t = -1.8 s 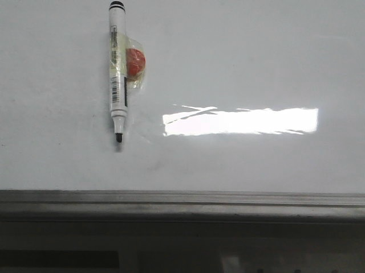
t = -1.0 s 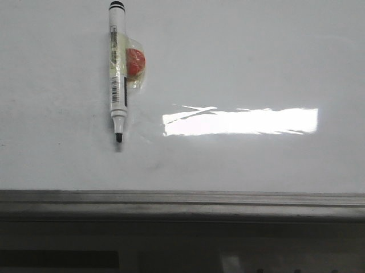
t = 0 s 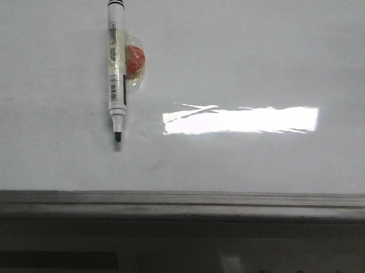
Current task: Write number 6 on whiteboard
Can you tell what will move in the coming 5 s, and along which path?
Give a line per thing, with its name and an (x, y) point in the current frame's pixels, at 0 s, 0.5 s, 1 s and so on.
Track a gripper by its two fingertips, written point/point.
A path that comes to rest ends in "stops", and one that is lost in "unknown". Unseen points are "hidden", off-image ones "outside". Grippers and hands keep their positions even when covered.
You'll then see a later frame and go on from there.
white marker with taped red magnet: (119, 67) (119, 67) (119, 67) (122, 65) (136, 56) (151, 47) (163, 35) (164, 31) (165, 27) (177, 28) (259, 12)
left gripper: outside outside outside (128, 88)/(88, 105) (118, 109)/(91, 106) (108, 130)/(94, 107) (107, 138)/(101, 103) (112, 136)/(104, 98) (117, 133)/(108, 93) (129, 72)/(120, 48) outside
right gripper: outside outside outside outside outside outside outside outside (101, 7)/(135, 5) (139, 2)/(167, 1) outside

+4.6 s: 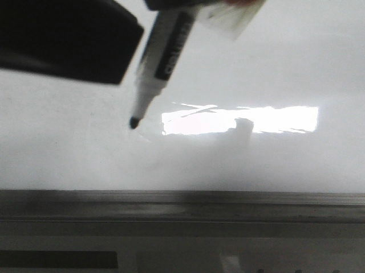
white marker with taped red magnet: (180, 28) (279, 8) (225, 9) (236, 10) (208, 7) (196, 3) (174, 5) hidden hidden hidden hidden

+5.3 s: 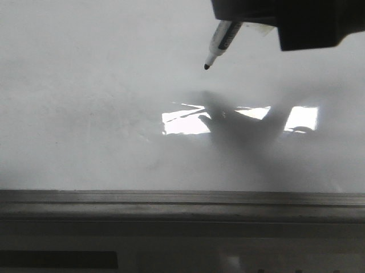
white marker with taped red magnet: (233, 23) (236, 16) (247, 22) (238, 27) (239, 36) (240, 44) (237, 52) (221, 51) (211, 34) (201, 21) (182, 26)
left gripper: outside outside outside outside outside outside outside outside outside (169, 67)/(142, 56) (233, 97)/(180, 82)
right gripper: (214, 7)/(234, 10) (219, 3)/(237, 8) (227, 16)/(244, 20) (218, 22)/(236, 26) (217, 33)/(236, 36) (217, 45)/(235, 46) (213, 56)/(231, 56) (196, 63)/(217, 61) outside outside outside

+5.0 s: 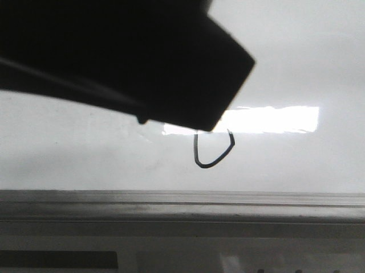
white marker with taped red magnet: (182, 26) (182, 26) (183, 23) (177, 21) (163, 17) (106, 62) (94, 59) (94, 58) (117, 60) (139, 64) (149, 69)
left gripper: (233, 97)/(180, 82) (230, 97)/(179, 83) (229, 91)/(179, 78) (214, 86)/(171, 75) (183, 74)/(157, 69) (118, 120)/(101, 121) (108, 116)/(92, 118) (109, 115)/(93, 118) (131, 114)/(115, 118) (155, 116)/(138, 121) (168, 121)/(151, 126)

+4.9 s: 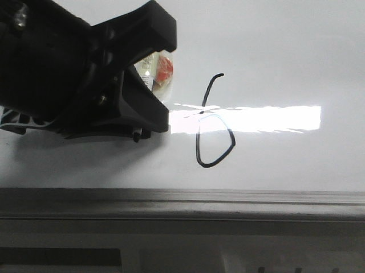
white marker with taped red magnet: (149, 69) (149, 69) (149, 69) (148, 74) (147, 78) stops
left gripper: (168, 121)/(151, 126) (168, 121)/(151, 126) (168, 121)/(151, 126) (177, 116)/(149, 127) (185, 111)/(147, 128) (200, 105)/(141, 132) (180, 94)/(117, 129) (86, 0)/(63, 2) outside outside outside

